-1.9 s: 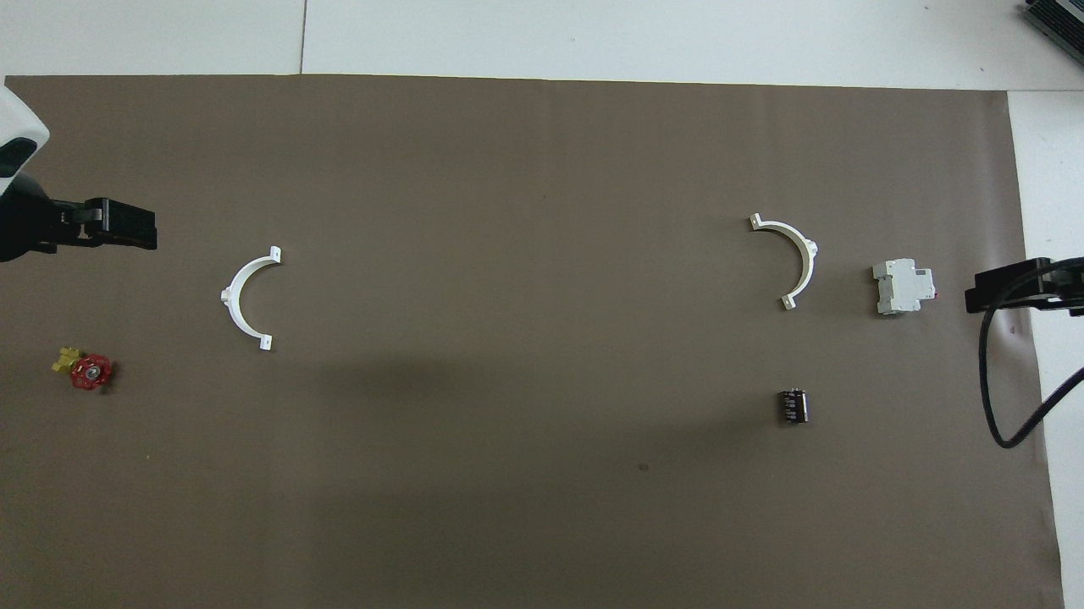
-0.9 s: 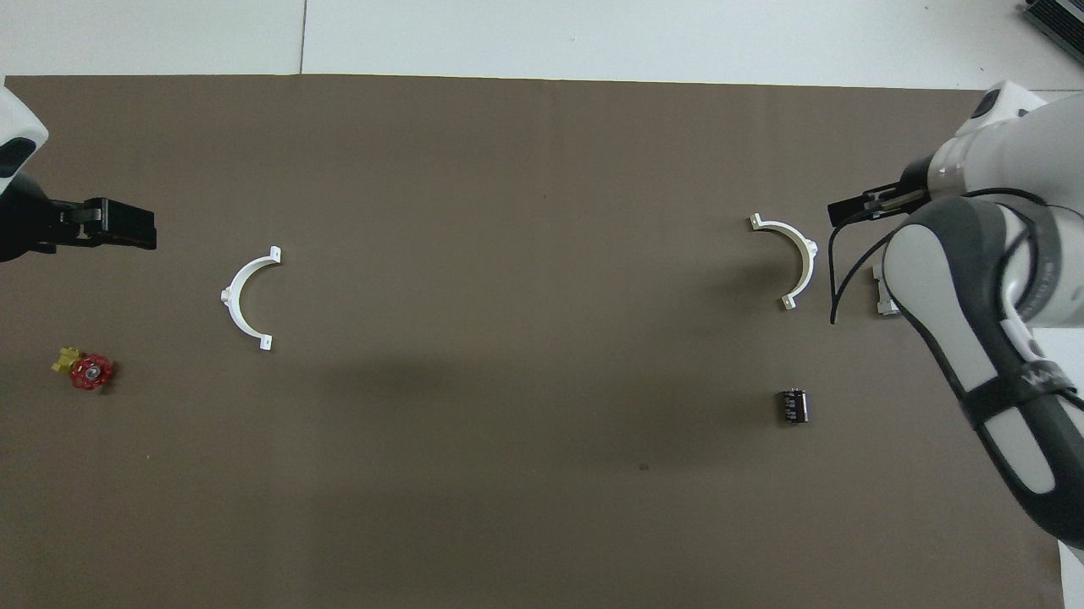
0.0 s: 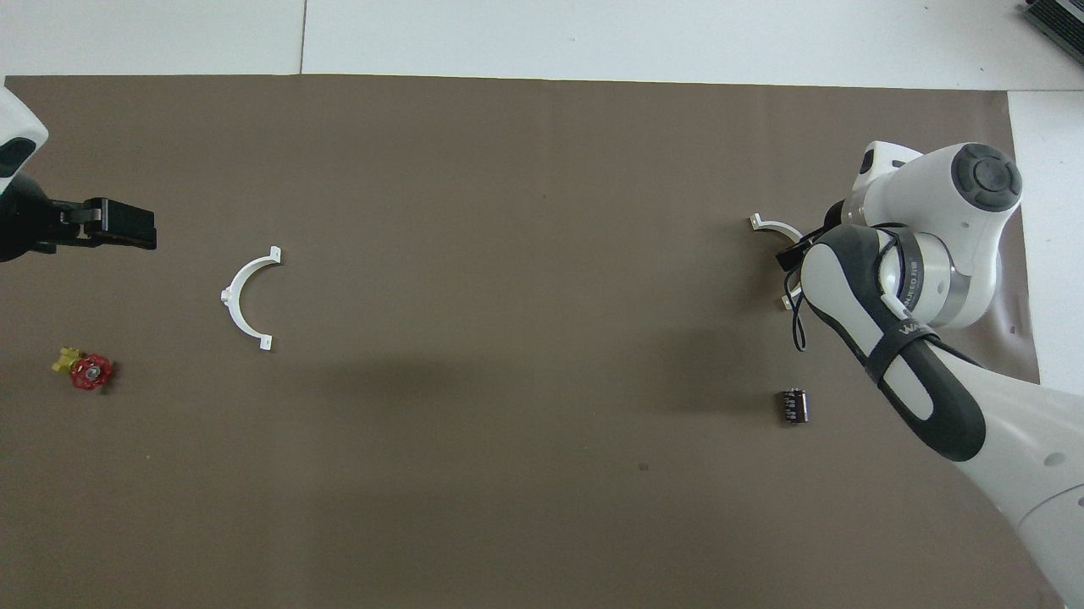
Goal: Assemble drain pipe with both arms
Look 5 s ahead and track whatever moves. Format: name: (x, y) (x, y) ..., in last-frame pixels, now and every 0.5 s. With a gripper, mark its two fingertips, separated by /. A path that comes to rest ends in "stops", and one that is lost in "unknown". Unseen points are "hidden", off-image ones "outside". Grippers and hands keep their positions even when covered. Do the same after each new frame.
white half-ring pipe clamp: (786, 261) (786, 261) (776, 250) (679, 265) (572, 302) (543, 319) (537, 330) stops
robot's left gripper: (140, 234)/(44, 239) (140, 234)/(44, 239) (140, 234)/(44, 239) (139, 234)/(43, 239) (143, 240)/(48, 244) (146, 244)/(50, 248) (144, 245)/(49, 249) (144, 245)/(49, 249) (143, 246)/(48, 251) (148, 253)/(54, 257) (155, 257)/(70, 266)
robot's right gripper: (833, 228)/(786, 256) (827, 236)/(798, 253) (808, 235)/(796, 239) (709, 254)/(694, 256) (597, 303)/(583, 303) (571, 317)/(558, 317) (565, 327)/(552, 328) (567, 330)/(554, 330) (594, 308)/(542, 306) (791, 240)/(715, 231) (1018, 287)/(927, 277)

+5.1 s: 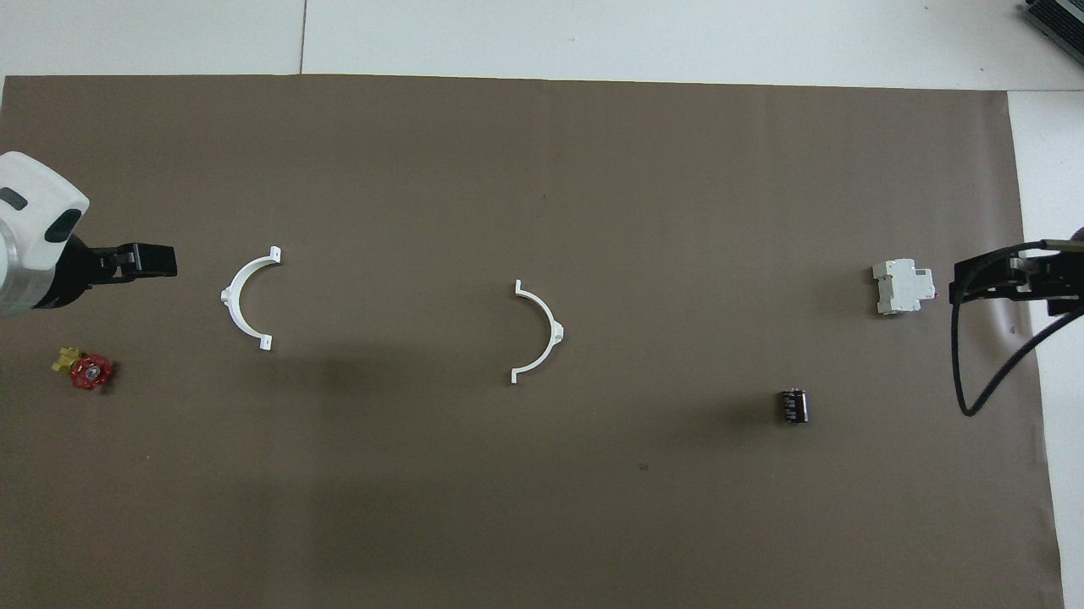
white half-ring pipe clamp: (251, 298) (251, 298) (251, 298) (251, 298) (251, 298) (251, 298) (277, 303) (321, 284) (356, 271) (416, 296) (443, 309)
robot's left gripper: (161, 262)/(80, 275) (205, 279)/(138, 309) (236, 304)/(178, 336) (262, 310)/(208, 344) (263, 313)/(211, 344) (254, 319)/(223, 337) (248, 325)/(244, 327) (307, 301)/(303, 304) (343, 290)/(339, 293) (410, 320)/(407, 324) (443, 333)/(440, 336)
robot's right gripper: (1050, 302)/(957, 292) (1062, 305)/(966, 301) (1063, 307)/(966, 306) outside/(991, 309) (1082, 309)/(986, 309) (1070, 307)/(974, 309) (1074, 312)/(976, 315) outside/(998, 320) stops

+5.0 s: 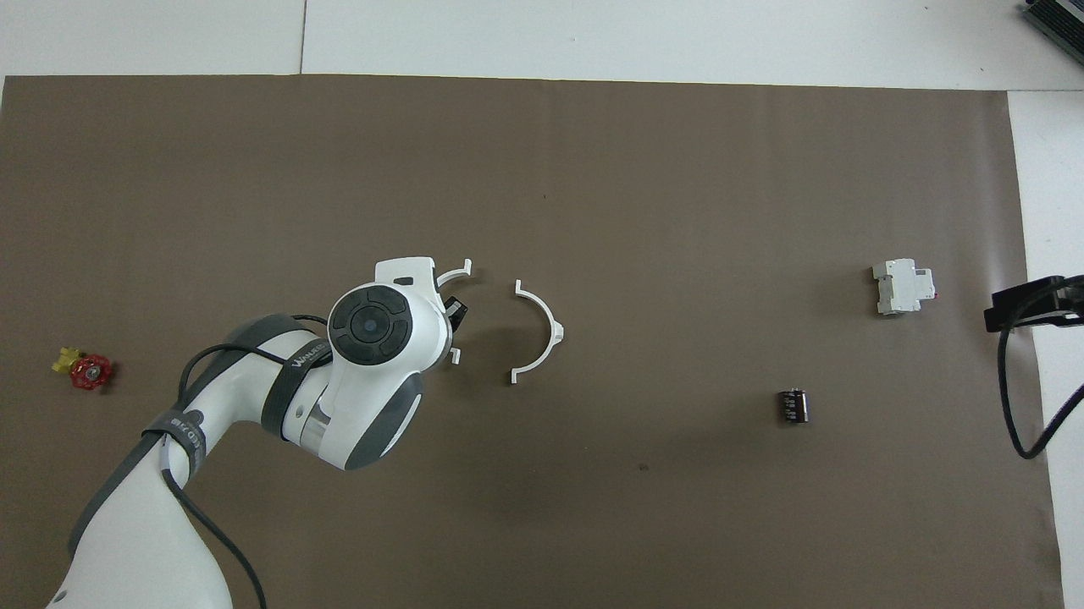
white half-ring pipe clamp: (442, 310) (456, 299) (481, 318) (481, 318) (484, 323) stops
robot's left gripper: (442, 334)/(439, 337) (458, 323)/(455, 326) (480, 342)/(478, 346) (480, 342)/(478, 346) (481, 348)/(479, 351) (483, 353)/(480, 357) stops

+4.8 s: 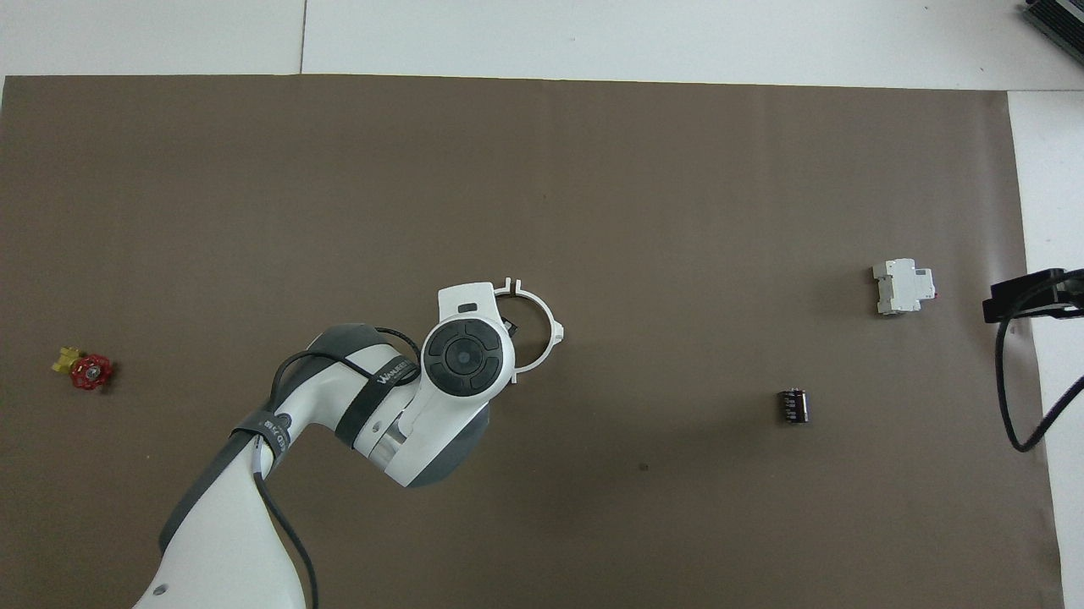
robot's left gripper: (486, 354)/(484, 357) (490, 355)/(488, 358) (493, 351)/(485, 362) (505, 334)/(469, 380) (491, 328)/(452, 375) (402, 320)/(341, 360) (272, 312)/(191, 335) (155, 332)/(65, 338) (125, 324)/(29, 323) (132, 322)/(38, 321) (135, 313)/(42, 312)
robot's right gripper: outside/(995, 311) outside/(995, 310) outside/(995, 307) outside/(996, 303) (1066, 306)/(971, 299) (1058, 305)/(962, 299) stops

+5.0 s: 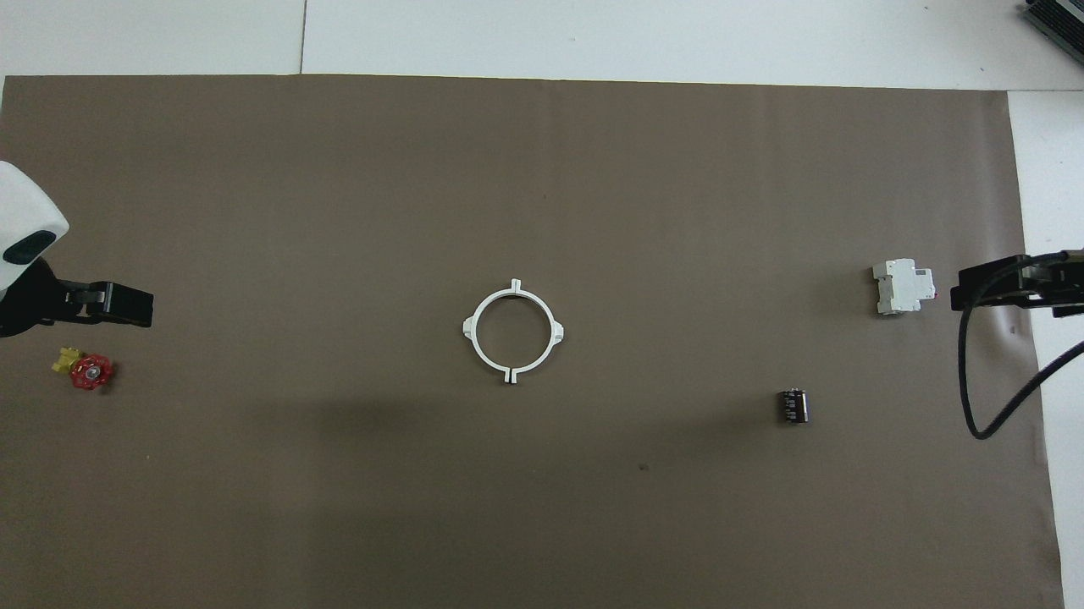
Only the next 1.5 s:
robot's left gripper: (138, 312)/(45, 311) (141, 285)/(49, 283) (144, 289)/(51, 287) (143, 269)/(50, 266)

